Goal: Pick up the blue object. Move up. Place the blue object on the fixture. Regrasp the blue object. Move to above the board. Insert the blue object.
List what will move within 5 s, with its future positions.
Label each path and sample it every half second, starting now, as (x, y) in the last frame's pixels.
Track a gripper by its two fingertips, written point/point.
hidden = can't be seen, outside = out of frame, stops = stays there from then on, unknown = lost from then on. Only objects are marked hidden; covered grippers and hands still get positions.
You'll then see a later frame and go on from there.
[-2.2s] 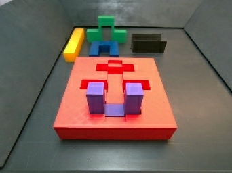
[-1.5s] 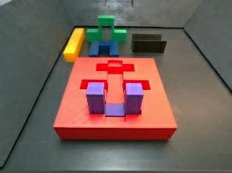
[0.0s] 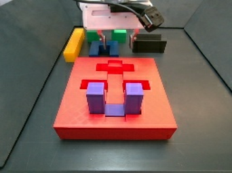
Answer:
blue U-shaped block: (104, 50) (104, 50) (104, 50) (104, 50) (106, 50) (107, 49) (106, 49) (105, 49) (104, 41) (103, 39) (104, 33)
gripper: (130, 46)/(106, 47) (129, 52)/(105, 53) (128, 57)/(105, 58) (128, 57)/(105, 57) (128, 56)/(105, 57) (122, 56)/(112, 56) (122, 56)/(111, 56) (120, 57)/(109, 56) (120, 46)/(109, 46) (118, 47)/(107, 47) (119, 40)/(108, 39)

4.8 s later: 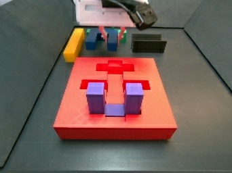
blue U-shaped block: (103, 39) (107, 23) (120, 16) (131, 11) (141, 9) (150, 12) (156, 11) (156, 10) (156, 16) (156, 24) (154, 30)
gripper: (118, 46)/(107, 45) (124, 28)/(112, 28) (138, 20)/(125, 20) (150, 14)/(137, 14) (161, 7)/(147, 7) (171, 9)/(157, 10) (177, 6)/(164, 8) (176, 5)/(164, 6) (175, 11)/(163, 12) (174, 16)/(163, 17) (172, 25)/(161, 26)

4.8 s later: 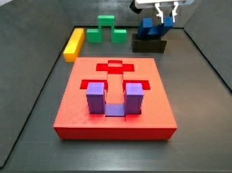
blue U-shaped block: (155, 29) (153, 32) (151, 36) stops
gripper: (173, 22)/(162, 23) (170, 30)/(159, 31) (168, 33)/(158, 33) (178, 29)/(154, 30) (190, 16)/(166, 16) (200, 8)/(176, 10) (202, 10)/(177, 12) (200, 12)/(174, 12) (201, 15)/(172, 14) (194, 23)/(168, 21) (184, 33)/(159, 30)

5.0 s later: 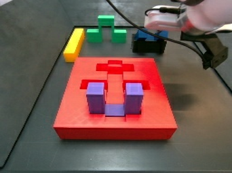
blue U-shaped block: (150, 38) (150, 38) (150, 38) (150, 38) (150, 38) (150, 38) (150, 38) (150, 38) (150, 36) (153, 25) (157, 14)
gripper: (184, 33)/(159, 30) (182, 32)/(157, 30) (180, 31)/(156, 31) (177, 34)/(154, 35) (175, 35)/(152, 37) (175, 34)/(153, 35) (173, 36)/(151, 36) (167, 36)/(157, 36) (167, 34)/(157, 34) (167, 34)/(157, 34) (166, 32)/(156, 33)

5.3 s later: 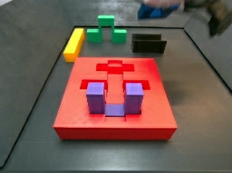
blue U-shaped block: (159, 8) hidden hidden hidden hidden (96, 0) (112, 0) (120, 17) (128, 34) (127, 45) (128, 46)
gripper: (174, 8)/(163, 8) outside outside outside outside outside outside outside (153, 25)/(136, 25) (150, 39)/(134, 39) (150, 39)/(134, 40)

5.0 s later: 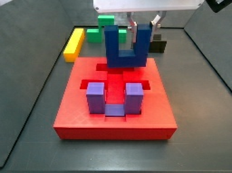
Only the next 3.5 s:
blue U-shaped block: (128, 46) (122, 47) (118, 47) (119, 47) (118, 49) (117, 52) (116, 55) (116, 64)
gripper: (150, 39)/(134, 40) (143, 40)/(128, 40) (140, 40)/(125, 41) (142, 41)/(126, 41) (141, 42)/(125, 42) (138, 48)/(122, 47) (136, 49)/(122, 49) (136, 60)/(122, 59)

